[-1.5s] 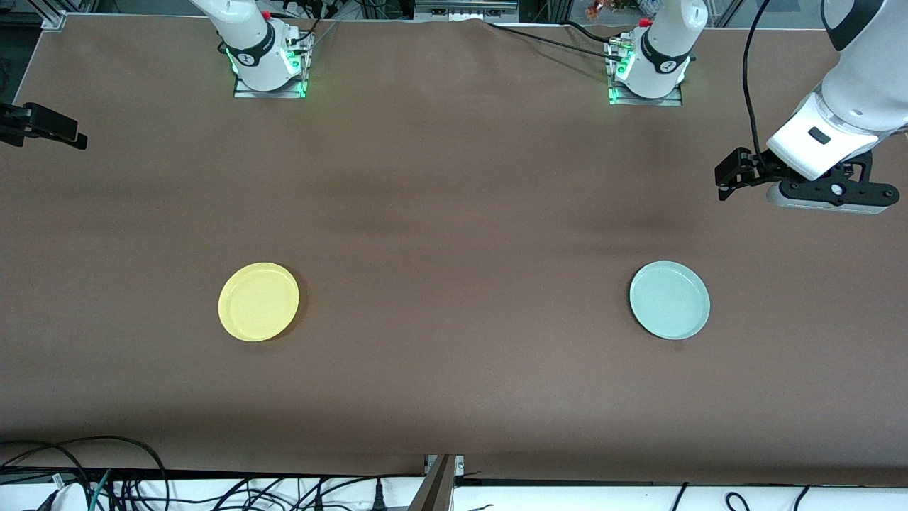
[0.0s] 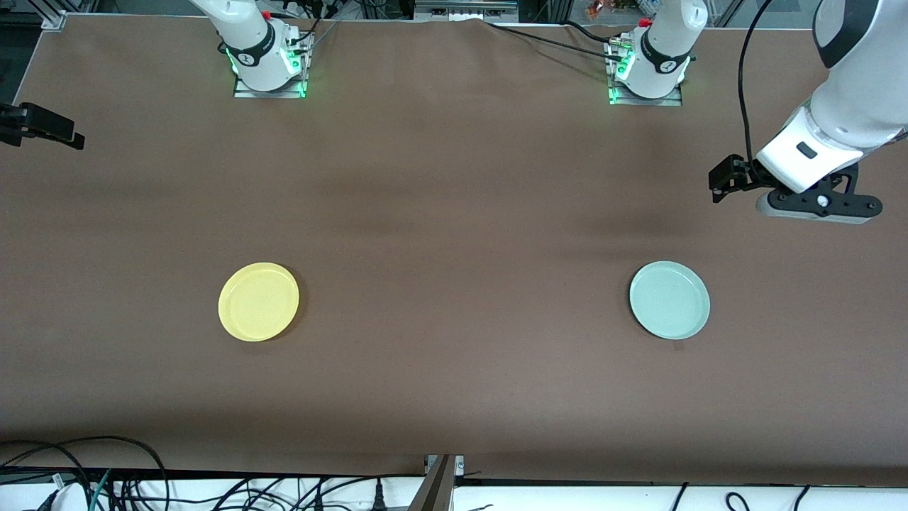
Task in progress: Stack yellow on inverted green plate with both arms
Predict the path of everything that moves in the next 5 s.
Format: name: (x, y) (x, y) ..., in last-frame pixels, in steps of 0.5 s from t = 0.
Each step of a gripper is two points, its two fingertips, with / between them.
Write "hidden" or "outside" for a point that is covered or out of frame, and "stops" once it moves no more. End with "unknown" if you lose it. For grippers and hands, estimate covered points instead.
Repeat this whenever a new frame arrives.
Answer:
robot's left gripper: (717, 196)/(774, 202) (713, 198)/(769, 203) (704, 205)/(758, 211) (678, 247)/(727, 253) (656, 285)/(699, 293) (641, 294)/(679, 306) (646, 300)/(683, 313) (642, 303)/(679, 317) (679, 314)/(712, 338) (684, 320)/(708, 342) (693, 331)/(695, 333)
robot's right gripper: (22, 140)/(79, 144) (20, 140)/(78, 144) (21, 140)/(78, 144) (21, 140)/(78, 144) (21, 140)/(78, 144) (24, 147)/(80, 151) (56, 179)/(106, 183) (85, 203)/(132, 207) (95, 209)/(140, 213) (114, 226)/(157, 229) (126, 235)/(167, 239)

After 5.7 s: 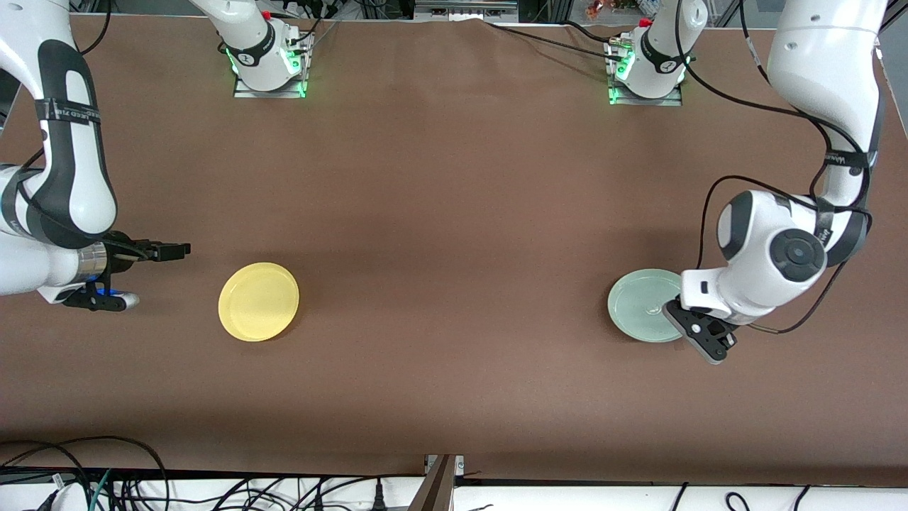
yellow plate: (258, 301) (258, 301) (258, 301) (258, 301) (258, 301) (258, 301) (258, 301) (258, 300) (273, 299) (325, 298) (399, 294)
pale green plate: (648, 305) (624, 294) (599, 284) (572, 275) (543, 274) (535, 269) stops
robot's left gripper: (686, 331)/(688, 333) (638, 293)/(639, 294) (601, 279)/(602, 280) (562, 277)/(562, 277) (539, 265)/(539, 265) (505, 253)/(517, 249) (461, 265)/(498, 250) (524, 292)/(570, 282) (639, 280)/(695, 281) (724, 235)/(786, 243) (759, 204)/(818, 208)
robot's right gripper: (149, 245)/(186, 248) (159, 250)/(196, 254) (176, 255)/(210, 260) (191, 265)/(222, 270) (189, 277)/(220, 283) (195, 281)/(226, 286) (206, 285)/(237, 290) (219, 288)/(231, 290) (229, 291)/(230, 292) (284, 288)/(285, 288) (347, 287)/(348, 288)

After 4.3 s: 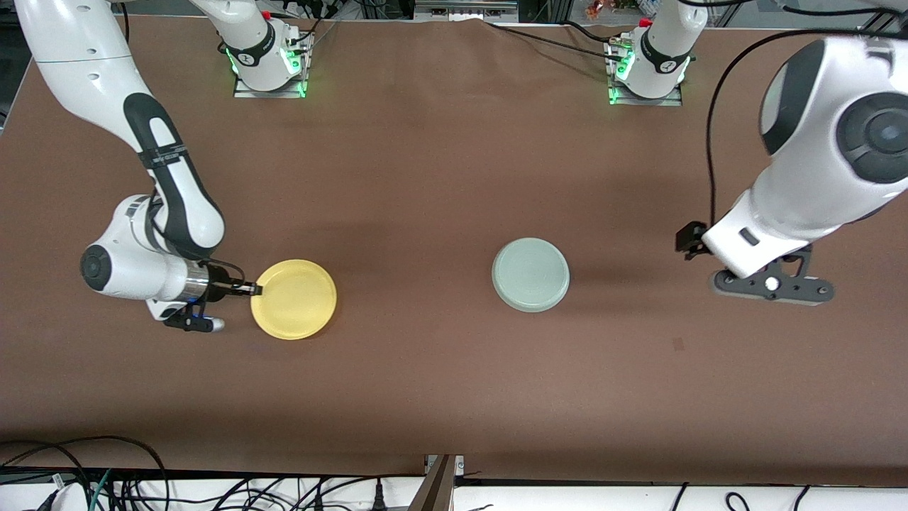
yellow plate: (294, 299) (368, 296) (442, 292) (511, 284) (531, 278) (539, 275) (540, 271) stops
robot's left gripper: (691, 252)/(752, 258) (749, 225)/(809, 231) (765, 200)/(824, 203) (740, 198)/(798, 203) (744, 197)/(802, 204) stops
robot's right gripper: (257, 291)/(258, 291) (319, 285)/(320, 286) (402, 283)/(403, 283) (481, 262)/(482, 262) (502, 260)/(503, 260) (511, 255)/(512, 255) (510, 252)/(512, 253) (509, 249)/(510, 249) (507, 249)/(508, 249) (505, 251)/(506, 252) (498, 251)/(512, 257)

